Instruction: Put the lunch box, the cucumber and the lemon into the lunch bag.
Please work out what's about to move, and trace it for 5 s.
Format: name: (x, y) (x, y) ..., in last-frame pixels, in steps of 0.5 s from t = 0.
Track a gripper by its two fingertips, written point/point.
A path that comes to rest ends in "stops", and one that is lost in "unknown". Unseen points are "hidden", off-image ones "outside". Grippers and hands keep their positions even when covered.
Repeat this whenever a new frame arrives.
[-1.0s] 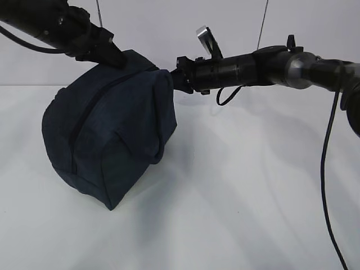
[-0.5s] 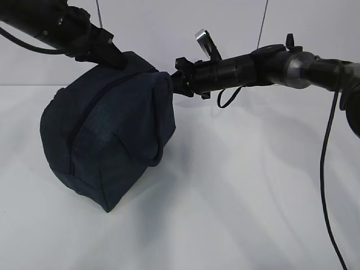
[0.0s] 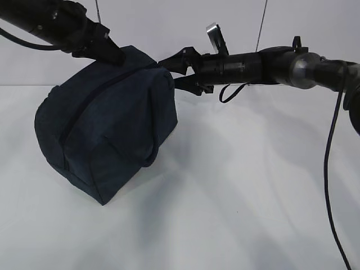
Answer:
dark navy lunch bag: (106, 123) (100, 129) (105, 135) stops
robot's left gripper: (126, 60)/(127, 60) (121, 65)/(122, 65) (130, 73)/(131, 73) (123, 73)/(142, 69) (78, 57)/(102, 56) outside/(13, 30) outside stops
robot's right gripper: (164, 65)/(176, 80) (164, 41)/(172, 55) (165, 28)/(174, 41) (168, 23)/(180, 35) (179, 8)/(200, 15) outside (237, 33)/(273, 25) outside outside stops

